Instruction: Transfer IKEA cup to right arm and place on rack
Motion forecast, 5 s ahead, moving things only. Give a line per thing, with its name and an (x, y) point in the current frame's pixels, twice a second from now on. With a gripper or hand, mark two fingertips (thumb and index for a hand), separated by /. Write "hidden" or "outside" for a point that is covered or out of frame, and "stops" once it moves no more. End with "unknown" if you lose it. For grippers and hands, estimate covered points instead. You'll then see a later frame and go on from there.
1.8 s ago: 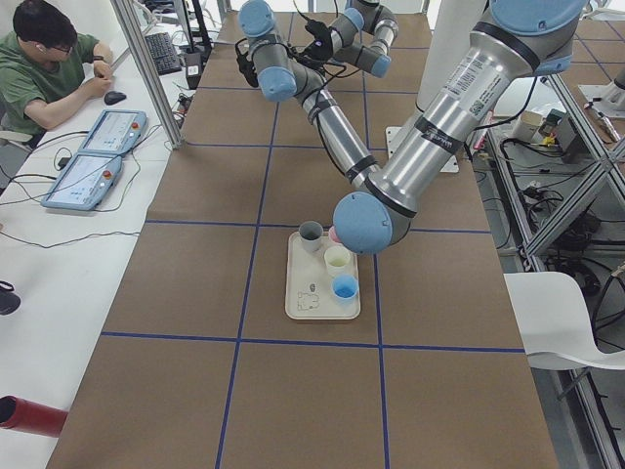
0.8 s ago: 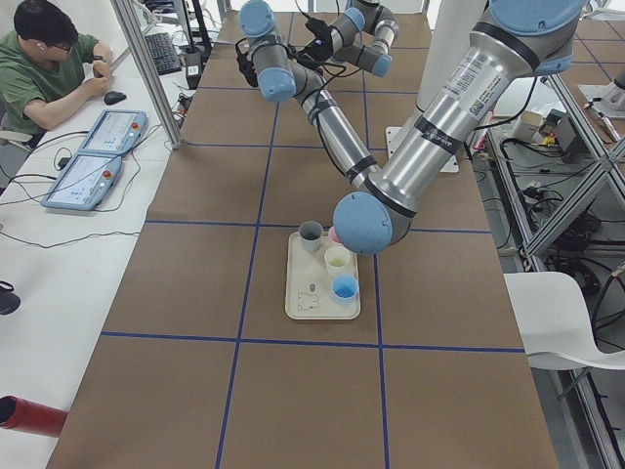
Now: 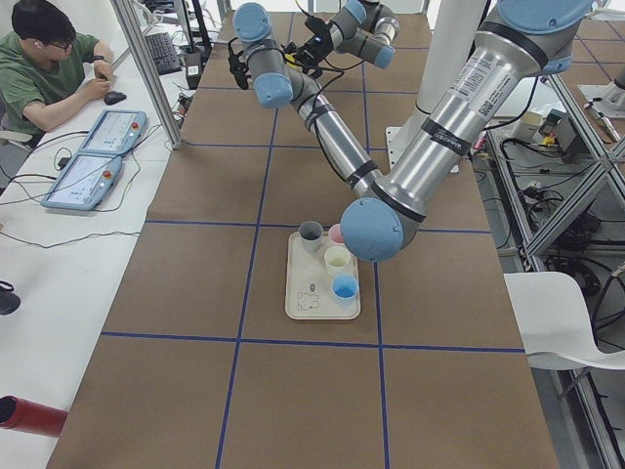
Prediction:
yellow cup: (287, 64) (273, 59) (258, 55) (252, 39) (245, 23) (240, 13) (241, 16) (243, 20) (245, 23) (246, 27) (246, 29)
human hand on the right: (102, 75)/(108, 79) (109, 74)/(118, 75) (116, 73)/(128, 71) (112, 74)/(123, 73) (109, 75)/(118, 75) (107, 75)/(116, 76) (107, 75)/(117, 77) (106, 76)/(115, 78) (104, 76)/(112, 79) stops
robot's left gripper: (285, 99)/(275, 72) (263, 142)/(260, 115) (248, 188)/(254, 161) (245, 217)/(256, 190) (241, 233)/(254, 206) (242, 238)/(255, 211) stops
robot's right gripper: (290, 85)/(278, 73) (279, 77)/(267, 63) (266, 65)/(254, 52) (256, 45)/(244, 34) (248, 20)/(236, 14) (243, 4)/(231, 5) (241, 5)/(230, 8) (244, 11)/(233, 15) (247, 14)/(236, 18) (248, 18)/(238, 22) (248, 20)/(238, 24)

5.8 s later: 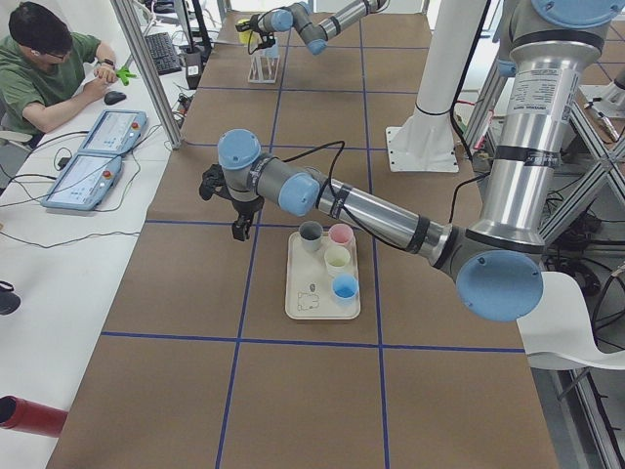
yellow cup: (246, 32) (246, 38) (247, 43) stops
robot's left gripper: (246, 236)/(258, 209) (246, 237)/(258, 209) (246, 236)/(258, 209) (245, 234)/(258, 207) (241, 236)/(255, 210) (254, 234)/(265, 209) (273, 231)/(282, 208) (286, 242)/(295, 219) (296, 248)/(302, 225) (303, 254)/(309, 231) (306, 252)/(310, 237)
robot's right gripper: (247, 23)/(237, 27) (250, 23)/(236, 28) (248, 21)/(234, 26) (251, 24)/(235, 21) (263, 34)/(247, 21) (270, 46)/(256, 31) (277, 56)/(266, 43) (290, 63)/(279, 53) (292, 65)/(281, 54) stops

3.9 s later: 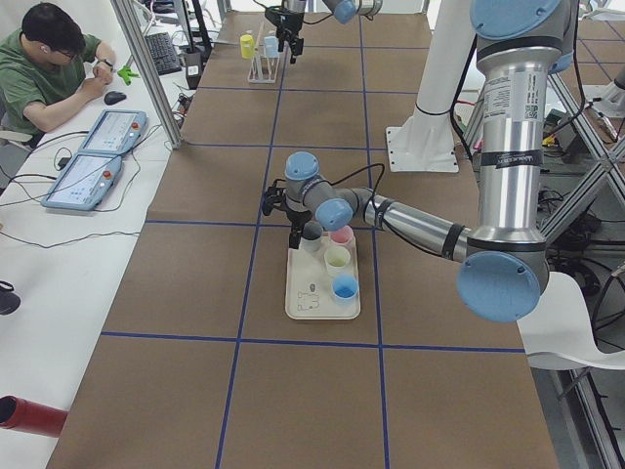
robot's left gripper: (294, 247)/(300, 225) (301, 253)/(307, 230) (305, 253)/(310, 236) (307, 250)/(310, 237) (309, 242)/(309, 241) (300, 237)/(300, 236) (282, 207)/(282, 206) (282, 152)/(282, 152) (281, 105)/(280, 105) (280, 86)/(280, 86) (279, 78)/(279, 77)
robot's right gripper: (292, 64)/(281, 53) (293, 66)/(282, 55) (294, 68)/(283, 57) (295, 68)/(283, 57) (294, 68)/(283, 57) (293, 69)/(281, 57) (292, 71)/(280, 58) (289, 79)/(275, 65) (284, 91)/(269, 77) (285, 92)/(270, 77) (291, 94)/(275, 78)

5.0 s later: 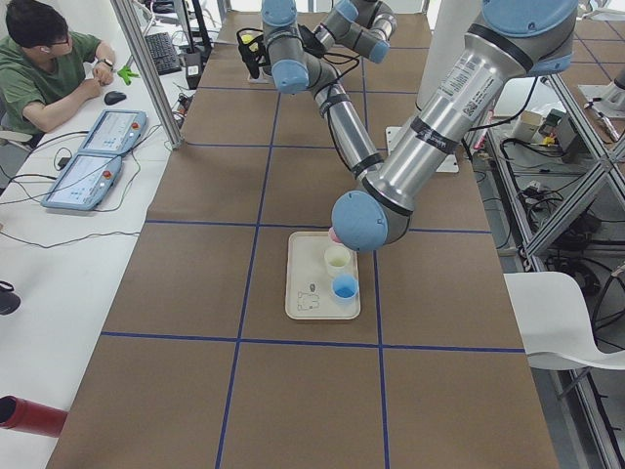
robot's left gripper: (279, 78)/(279, 77) (280, 77)/(280, 77) (285, 75)/(285, 74) (284, 75)/(284, 74) (285, 74)/(285, 73) (286, 74)/(286, 74) (290, 74)/(290, 73) (292, 74)/(292, 74) stops
robot's right gripper: (291, 94)/(275, 78) (296, 92)/(280, 76) (298, 89)/(282, 73) stops

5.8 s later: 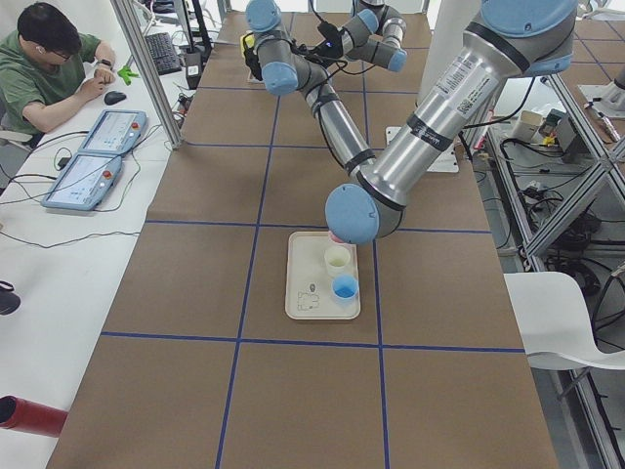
grey cup: hidden hidden hidden hidden (264, 56) (259, 49) (255, 39) (252, 29) (247, 21) (242, 14) (240, 20)
robot's left gripper: (299, 82)/(293, 67) (295, 80)/(284, 54) (280, 87)/(272, 58) (263, 129)/(261, 100) (251, 175)/(255, 146) (239, 202)/(249, 174) (243, 218)/(255, 190) (248, 230)/(261, 203) (253, 234)/(266, 205) (259, 234)/(271, 205) (266, 236)/(277, 207)
robot's right gripper: (298, 87)/(286, 74) (298, 87)/(287, 73) (288, 86)/(278, 73) (277, 84)/(269, 70) (272, 72)/(263, 58) (268, 62)/(258, 49) (263, 47)/(252, 35) (257, 27)/(244, 19) (248, 12)/(236, 9) (245, 8)/(232, 8) (241, 14)/(229, 15)

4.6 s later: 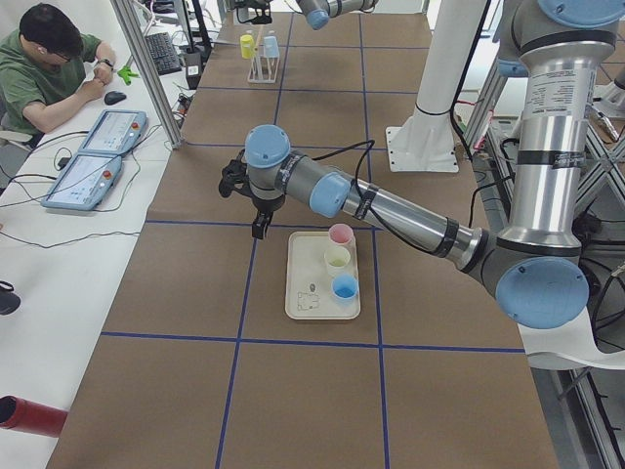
grey cup: (241, 13) (240, 21) (239, 29) (241, 35) (243, 40) (244, 44) (245, 48) (247, 52) stops
robot's left gripper: (261, 234)/(273, 205) (266, 236)/(277, 207) (266, 237)/(277, 208) (265, 237)/(276, 208) (264, 237)/(276, 208) (264, 237)/(275, 208) (264, 237)/(275, 208) (264, 236)/(275, 207) (263, 235)/(274, 206) (255, 242)/(268, 216) (266, 256)/(279, 232)
robot's right gripper: (244, 8)/(232, 8) (241, 16)/(229, 17) (239, 19)/(228, 21) (241, 23)/(230, 26) (244, 25)/(233, 28) (244, 27)/(233, 30) (244, 29)/(233, 32) (247, 28)/(232, 33) (246, 28)/(230, 30) (250, 35)/(232, 28) (259, 48)/(243, 34)

